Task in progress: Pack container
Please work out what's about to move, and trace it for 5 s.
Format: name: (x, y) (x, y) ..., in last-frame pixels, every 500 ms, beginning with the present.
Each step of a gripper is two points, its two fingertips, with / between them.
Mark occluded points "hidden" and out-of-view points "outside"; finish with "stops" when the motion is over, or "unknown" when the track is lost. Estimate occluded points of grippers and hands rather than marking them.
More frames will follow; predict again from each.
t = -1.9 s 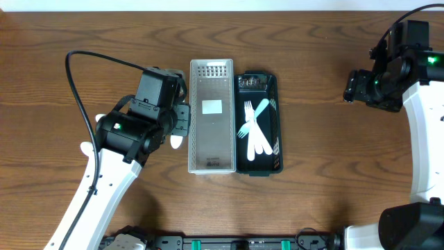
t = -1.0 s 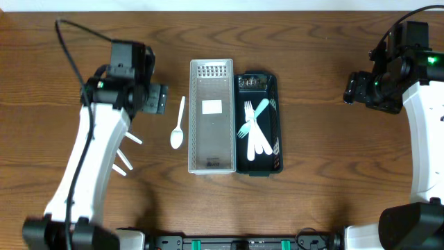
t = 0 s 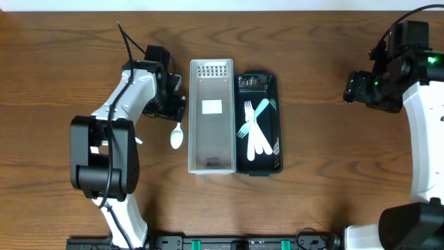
white plastic spoon: (178, 124) (178, 124) (178, 124) (178, 124) (173, 124) (169, 122) (165, 115) (176, 116) (210, 127) (221, 133) (221, 133)
robot's left gripper: (153, 111)/(179, 119) (157, 111)/(182, 119) (158, 117)/(182, 124) (158, 121)/(182, 128) (163, 121)/(175, 125) (169, 123)/(171, 123) (167, 128)/(168, 128) (182, 101)/(183, 101) (216, 118)/(217, 118) (204, 111)/(221, 114) (83, 100)/(103, 88)

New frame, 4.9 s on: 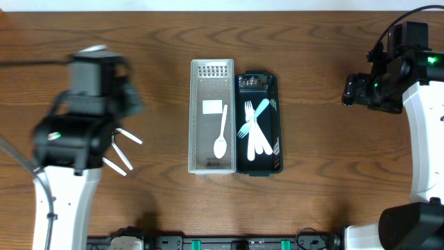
white plastic spoon: (114, 146) (114, 146) (114, 146) (114, 146) (114, 146) (114, 146) (117, 144) (119, 146) (152, 135) (198, 129) (207, 130)
robot's left gripper: (102, 95)/(124, 87) (87, 108)/(102, 94) (104, 133)/(116, 120) (115, 149)/(128, 137) (112, 149)/(125, 136) (113, 149)/(125, 137) (115, 147)/(122, 139) (118, 143)/(119, 142) (132, 126)/(133, 126) (218, 124)/(219, 124) (196, 118)/(210, 121)

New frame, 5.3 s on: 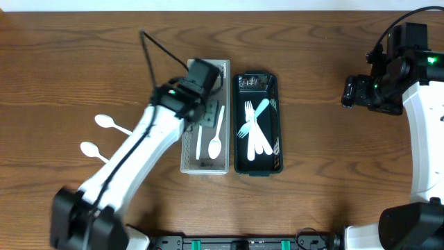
white plastic spoon: (118, 127) (118, 127) (118, 127) (118, 127) (119, 128) (119, 128) (118, 126) (117, 125) (117, 125) (117, 126) (111, 117)
robot's left gripper: (190, 108)/(210, 112) (107, 100)/(126, 86) (110, 129)/(116, 116) (118, 143)/(124, 131) (118, 144)/(124, 131) (118, 144)/(123, 131) (116, 141)/(123, 128) (115, 137)/(122, 124) (120, 129)/(120, 129) (120, 129)/(120, 129) (112, 120)/(112, 120)
robot's right gripper: (343, 99)/(374, 105) (343, 99)/(374, 105) (343, 102)/(374, 107) (343, 106)/(374, 112) (342, 110)/(374, 116) (342, 117)/(374, 123) stops

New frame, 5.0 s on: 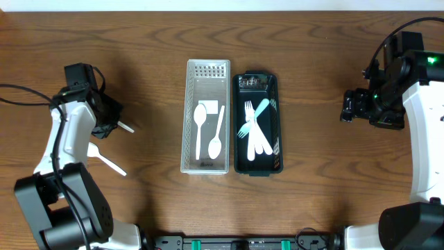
white plastic spoon: (111, 117) (137, 112) (163, 121) (189, 129) (210, 135) stops
robot's left gripper: (112, 120)/(112, 120) (139, 115)/(139, 114) (180, 115)/(181, 115) (203, 129)/(204, 129) (191, 129)/(207, 132) (75, 117)/(92, 104) (73, 159)/(83, 144) (85, 164)/(94, 149) (96, 161)/(106, 148) (98, 162)/(108, 150) (104, 157)/(104, 156)

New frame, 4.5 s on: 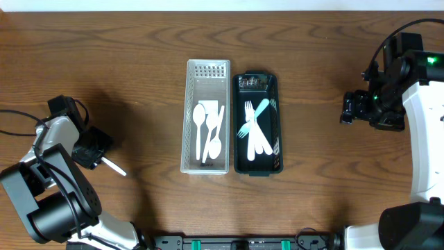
white plastic spoon: (102, 158) (107, 152) (124, 144) (182, 130) (203, 134) (207, 135) stops
robot's left gripper: (98, 162)/(108, 150) (104, 157)/(104, 156) (115, 126)/(116, 125) (192, 118)/(192, 119) (198, 127)/(208, 130) (171, 92)/(191, 97) (64, 50)/(107, 39) (81, 66)/(122, 59) (107, 120)/(149, 118) (102, 160)/(144, 158) (106, 175)/(146, 173)
robot's right gripper: (342, 120)/(374, 125) (342, 120)/(374, 125) (342, 118)/(374, 123) (342, 116)/(374, 122) (342, 116)/(374, 122) (343, 104)/(373, 109) (308, 20)/(348, 19) (327, 39)/(367, 39) (343, 105)/(384, 110) (334, 158)/(374, 162) (332, 168)/(371, 171)

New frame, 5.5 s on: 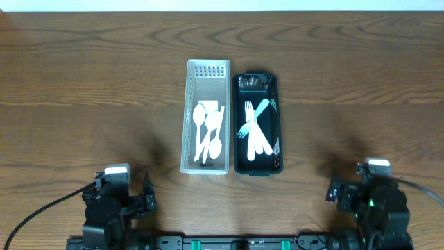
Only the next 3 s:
robot's left gripper: (106, 176)/(146, 175) (106, 176)/(146, 175) (106, 176)/(146, 175) (106, 176)/(146, 175) (100, 176)/(140, 171) (109, 143)/(147, 139) (109, 143)/(147, 139)
robot's right gripper: (334, 170)/(374, 173) (335, 133)/(378, 133) (324, 140)/(364, 138) stops

